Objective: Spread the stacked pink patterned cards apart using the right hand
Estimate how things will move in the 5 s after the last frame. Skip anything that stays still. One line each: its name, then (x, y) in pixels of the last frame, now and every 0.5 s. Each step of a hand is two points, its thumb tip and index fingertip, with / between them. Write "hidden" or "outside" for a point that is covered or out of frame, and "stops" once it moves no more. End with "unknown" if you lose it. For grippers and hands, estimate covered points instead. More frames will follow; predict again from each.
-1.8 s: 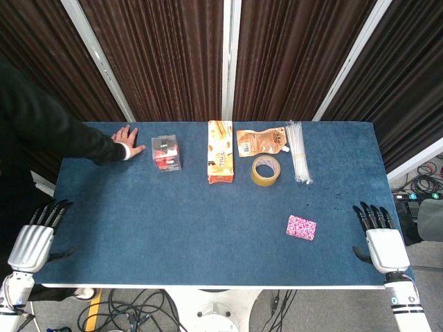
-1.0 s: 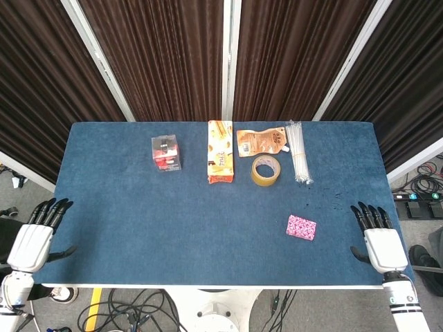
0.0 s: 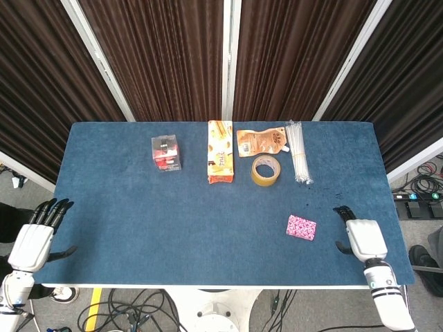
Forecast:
pink patterned card: (301, 228) (301, 228) (301, 228) (301, 228) (301, 228) (301, 228) (301, 228) (301, 227) (301, 225) (290, 218) (265, 215)
left robot hand: (77, 247)/(74, 201) (76, 247)/(73, 201) (74, 246)/(70, 201) (73, 246)/(68, 201) (71, 245)/(65, 200) (69, 245)/(62, 200) stops
right robot hand: (336, 242)/(334, 209) (317, 241)/(316, 211) (311, 242)/(310, 211) (305, 242)/(304, 212) (300, 240)/(300, 212) (299, 239)/(300, 213) (299, 238)/(301, 213) (300, 238)/(301, 213) (299, 236)/(301, 211) (290, 230)/(289, 205) (266, 226)/(262, 202)

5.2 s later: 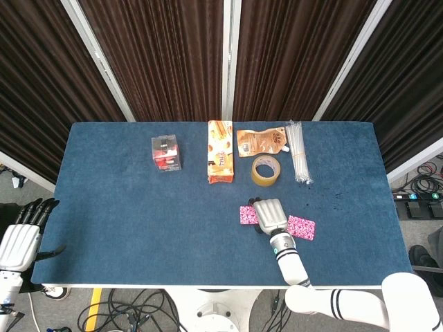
right robot hand: (255, 226)/(250, 202) (254, 229)/(247, 204) (270, 228)/(263, 198) (295, 232)/(291, 200) (299, 238)/(297, 207) (298, 240)/(296, 210) stops

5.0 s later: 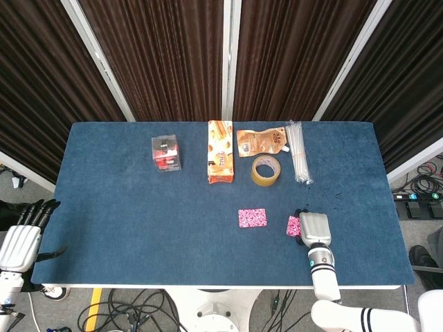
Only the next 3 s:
pink patterned card: (301, 227) (302, 226) (304, 218) (306, 207) (306, 203) stops
right robot hand: (297, 237)/(297, 212) (297, 237)/(298, 211) (300, 228)/(299, 202) (303, 217)/(301, 191) (303, 213)/(301, 187) (301, 214)/(297, 187) (300, 214)/(295, 186)

